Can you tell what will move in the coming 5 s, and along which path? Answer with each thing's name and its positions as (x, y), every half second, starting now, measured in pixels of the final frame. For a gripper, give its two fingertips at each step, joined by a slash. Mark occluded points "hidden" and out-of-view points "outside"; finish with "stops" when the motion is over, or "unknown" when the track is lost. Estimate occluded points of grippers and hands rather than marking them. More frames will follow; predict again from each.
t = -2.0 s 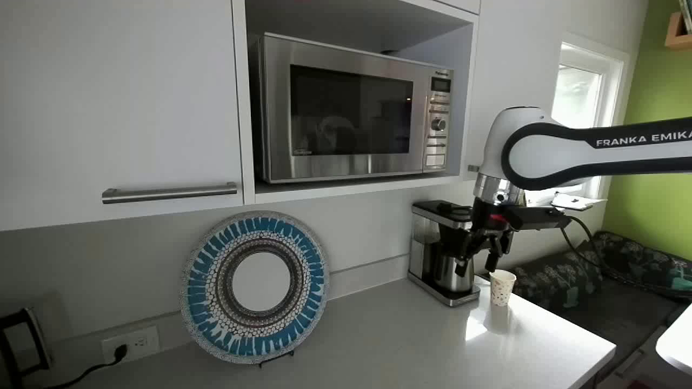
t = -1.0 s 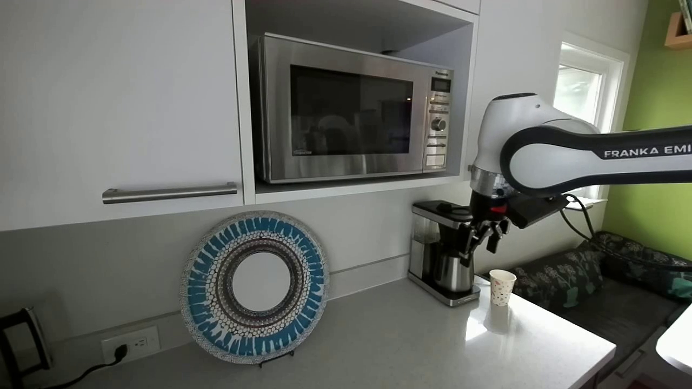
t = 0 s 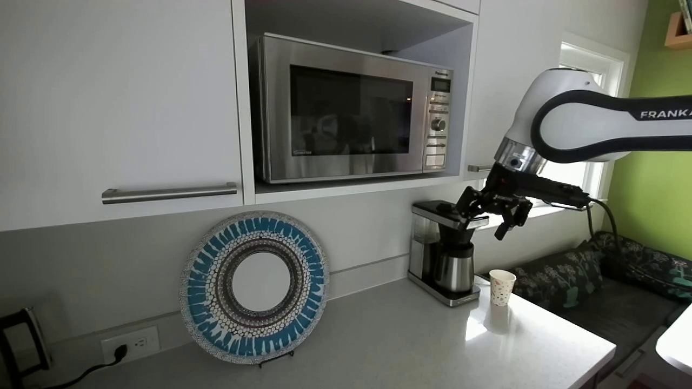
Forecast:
gripper: (496, 237)/(462, 232) (497, 239)/(462, 232) (515, 227)/(480, 210) (516, 211)/(485, 186) (512, 210)/(481, 185) (490, 207)/(464, 182) (488, 196)/(470, 172) (472, 173)/(468, 166) (459, 166)/(459, 165) (451, 162)/(451, 162) (442, 161)/(442, 161)

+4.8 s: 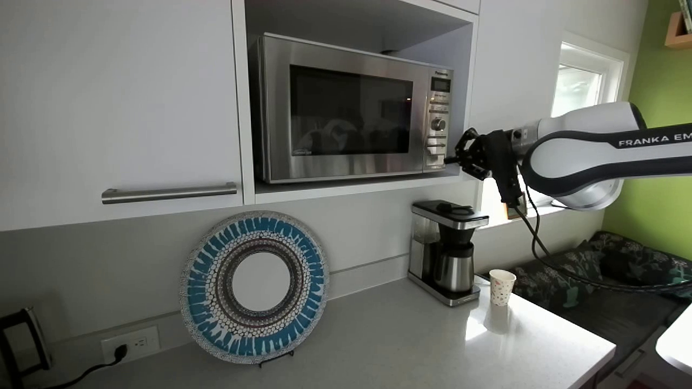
gripper: (446, 161)/(445, 161) (440, 161)/(440, 161) (440, 160)/(440, 160) (436, 159)/(436, 159) (435, 160)/(435, 159) (433, 161)/(433, 161) (432, 161)/(432, 160) (433, 161)/(433, 161) (437, 162)/(434, 159) (450, 153)/(446, 149) (459, 128)/(454, 123)

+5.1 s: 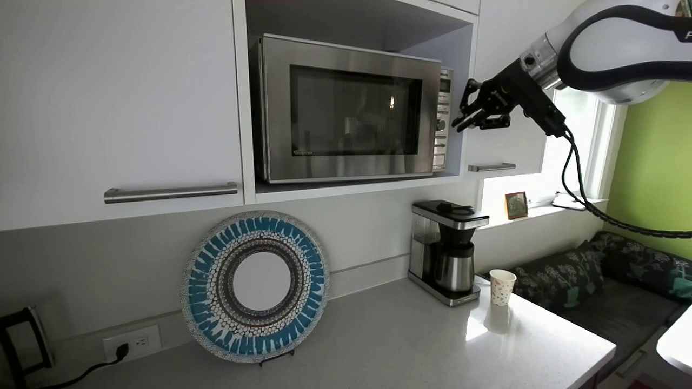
gripper: (458, 130)/(453, 125) (458, 121)/(454, 118) (447, 120)/(443, 118) (447, 122)/(443, 121) (446, 125)/(443, 125) (434, 123)/(431, 123) (433, 123)/(430, 122) (446, 121)/(443, 119) (460, 119)/(458, 117) (464, 106)/(463, 105) (476, 110)/(475, 109)

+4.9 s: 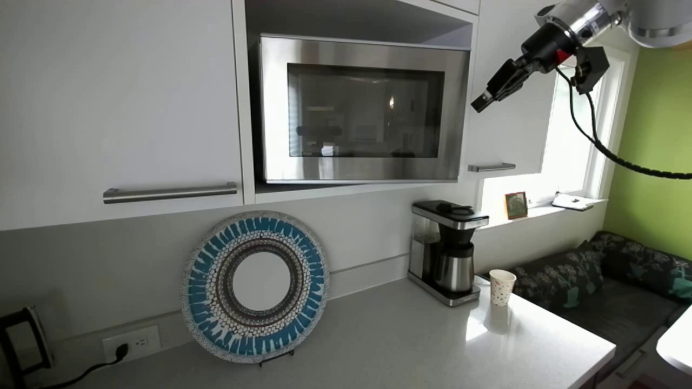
stainless steel microwave door: (362, 111) (362, 111) (362, 111) (362, 111) (362, 111) (364, 111) (368, 111) (373, 111) (378, 110) (381, 108) (384, 107)
gripper: (476, 110)/(475, 109) (476, 112)/(474, 111) (473, 119)/(473, 118) (467, 120)/(467, 117) (467, 120)/(475, 111) (455, 117)/(467, 107) (450, 117)/(467, 104) (461, 117)/(481, 92) (466, 115)/(481, 81) (479, 109)/(494, 66) (493, 100)/(503, 54)

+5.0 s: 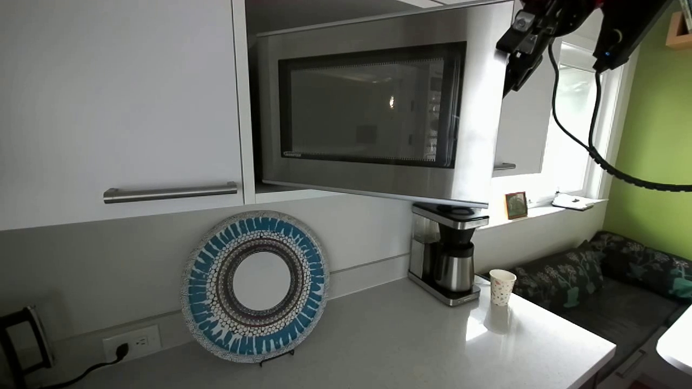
gripper: (493, 100)/(503, 54) (500, 94)/(509, 52) (515, 97)/(520, 61) (551, 103)/(549, 86) (496, 119)/(483, 101) (476, 132)/(462, 110) (468, 138)/(453, 114) (429, 154)/(413, 125) (403, 158)/(389, 128) (404, 157)/(389, 126) (393, 162)/(378, 131)

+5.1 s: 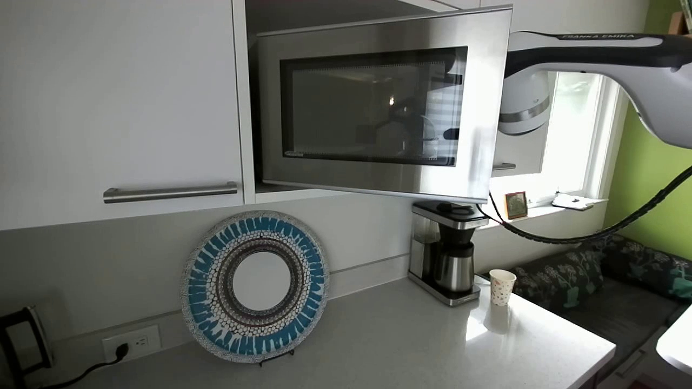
gripper: (391, 161)/(376, 130) (384, 160)/(368, 129) (378, 157)/(366, 137) (374, 152)/(372, 150) (378, 155)/(378, 155) (387, 156)/(384, 153) (391, 153)/(375, 137) (386, 145)/(369, 125) (384, 146)/(368, 129) (385, 155)/(360, 132) (379, 157)/(360, 140)

